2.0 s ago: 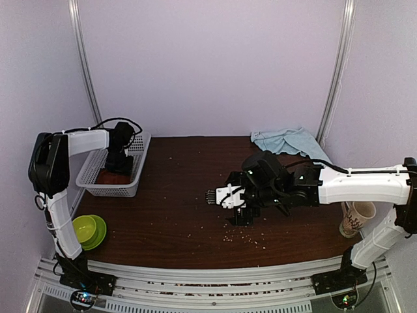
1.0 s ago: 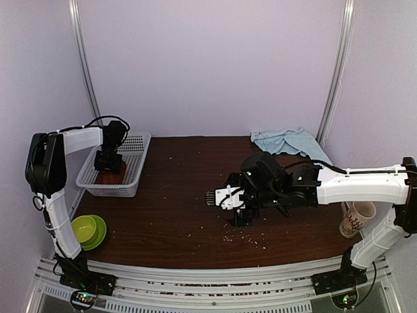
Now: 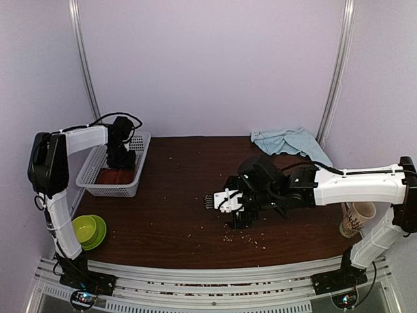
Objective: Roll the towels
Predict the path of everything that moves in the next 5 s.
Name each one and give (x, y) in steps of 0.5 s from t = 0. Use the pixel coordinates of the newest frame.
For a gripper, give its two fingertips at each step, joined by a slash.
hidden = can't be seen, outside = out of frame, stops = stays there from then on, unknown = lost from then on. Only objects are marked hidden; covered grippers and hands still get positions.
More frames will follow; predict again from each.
dark red towel: (116, 175) (118, 175) (119, 176) (118, 176) (118, 176) (117, 175) (117, 175) (117, 175) (117, 175) (120, 175) (124, 173)
robot's left gripper: (120, 168)/(132, 169) (118, 171)/(139, 174) (114, 169)/(136, 173) (116, 168)/(137, 172) (113, 169)/(134, 174) (107, 164)/(128, 169) (108, 163)/(129, 167) (120, 169)/(134, 171) (123, 176)/(134, 178) (129, 179)/(129, 179) (134, 177)/(135, 177)

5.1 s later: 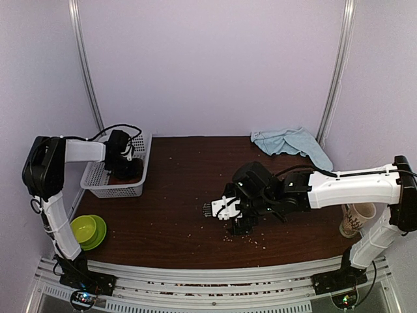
dark red towel: (126, 173) (129, 171) (128, 171) (126, 172) (128, 172) (127, 173) (130, 170) (144, 167) (179, 162) (208, 181) (223, 184)
robot's left gripper: (138, 176)/(139, 176) (139, 174)/(140, 174) (132, 176)/(139, 173) (121, 171)/(131, 168) (120, 169)/(132, 165) (128, 172)/(143, 169) (133, 176)/(135, 175) (136, 149)/(137, 149) (173, 150)/(174, 150) (210, 185)/(210, 185) (225, 186)/(226, 187)
robot's right gripper: (227, 228)/(224, 197) (227, 229)/(223, 198) (227, 231)/(222, 200) (227, 232)/(222, 201) (227, 232)/(222, 202) (227, 233)/(222, 203) (227, 233)/(222, 203) (229, 226)/(225, 195) (251, 187)/(256, 158) (264, 172)/(272, 145) (263, 180)/(268, 153)

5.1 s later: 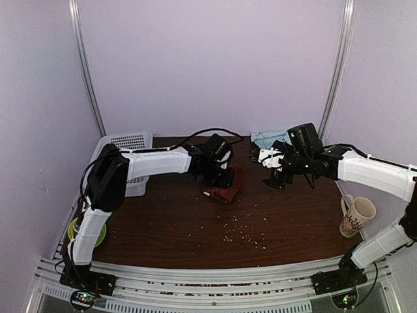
dark red towel: (225, 184) (236, 189) (237, 189) (235, 189) (233, 189) (230, 190) (229, 195) stops
robot's left gripper: (230, 185)/(231, 185) (239, 193)/(240, 193) (237, 193)/(240, 192) (232, 192)/(237, 191) (231, 193)/(237, 192) (216, 190)/(229, 190) (200, 172)/(215, 179) (203, 183)/(221, 195) (204, 191)/(221, 205) (214, 202)/(224, 211) (208, 199)/(221, 213)
robot's right gripper: (263, 181)/(268, 153) (273, 210)/(269, 183) (265, 211)/(256, 190) (254, 194)/(245, 176) (247, 188)/(241, 178) (245, 191)/(242, 186) (246, 199)/(243, 194) stops

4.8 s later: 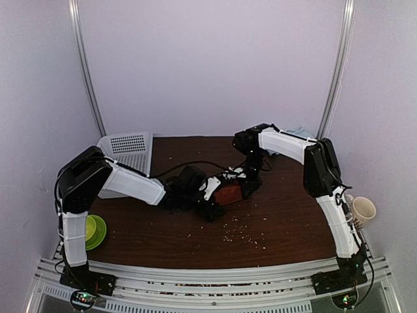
dark red towel: (229, 194) (229, 194) (230, 194) (230, 191) (229, 186) (228, 183) (229, 183) (230, 185) (232, 189) (234, 193) (236, 197)
robot's left gripper: (212, 201)/(225, 213) (212, 193)/(225, 208) (224, 202)/(224, 202) (225, 201)/(226, 201) (216, 193)/(217, 193) (220, 191)/(221, 191) (221, 192)/(222, 192) (219, 194)/(222, 190) (205, 185)/(215, 179) (210, 199)/(219, 193) (223, 205)/(230, 197)
robot's right gripper: (245, 199)/(243, 194) (245, 199)/(243, 194) (246, 200)/(243, 194) (257, 195)/(252, 178) (262, 200)/(255, 176) (240, 203)/(232, 181) (236, 188)/(230, 174) (233, 186)/(231, 181) (236, 189)/(235, 185) (240, 204)/(238, 200) (242, 205)/(240, 202)

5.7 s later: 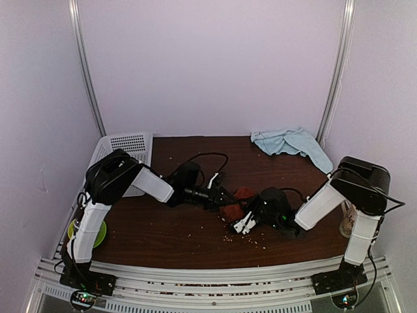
dark red towel: (238, 203) (238, 203) (222, 187) (177, 147) (133, 161) (133, 165) (136, 167) stops
robot's left gripper: (233, 208)/(237, 204) (234, 208)/(235, 207) (223, 189)/(223, 188) (169, 144)/(169, 143) (128, 163)/(128, 162) (129, 168)/(129, 167) (132, 170)/(132, 169) (137, 173)/(138, 171) (133, 177)/(138, 169) (126, 168)/(137, 154) (108, 128)/(123, 116)
robot's right gripper: (241, 205)/(239, 202) (242, 207)/(236, 197) (246, 173)/(245, 143) (247, 170)/(251, 139) (244, 181)/(247, 149) (240, 187)/(242, 155) (236, 193)/(236, 161) (235, 194)/(234, 163) (234, 195)/(233, 163) (233, 194)/(232, 163) (247, 142)/(261, 120)

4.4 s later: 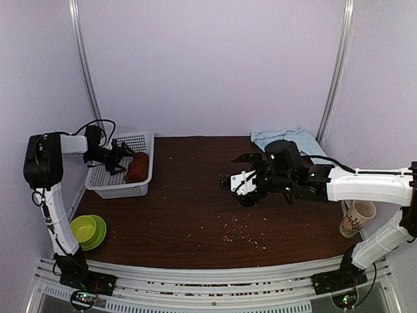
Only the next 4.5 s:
dark red towel: (137, 168) (137, 168) (137, 168) (137, 168) (137, 168) (137, 168) (137, 168) (133, 168) (127, 169) (116, 171)
white plastic basket: (121, 166) (121, 166) (121, 166) (121, 166) (121, 166) (121, 166) (121, 166) (118, 166) (114, 166) (105, 167)
light blue towel: (293, 145) (293, 145) (293, 145) (293, 145) (293, 145) (291, 147) (284, 145) (276, 152) (269, 160) (269, 160)
robot's left gripper: (127, 170)/(137, 155) (110, 136)/(125, 123) (137, 122)/(160, 120) (142, 126)/(166, 130) (159, 127)/(183, 135) (164, 134)/(188, 143) (177, 154)/(199, 162) (157, 155)/(177, 158) (149, 163)/(169, 165) (135, 166)/(156, 168)
robot's right gripper: (233, 194)/(232, 163) (241, 150)/(253, 125) (277, 133)/(295, 122) (295, 143)/(312, 136) (302, 149)/(312, 145) (307, 151)/(307, 151) (303, 134)/(303, 134) (281, 140)/(282, 140) (277, 140)/(277, 140) (276, 139)/(276, 138)

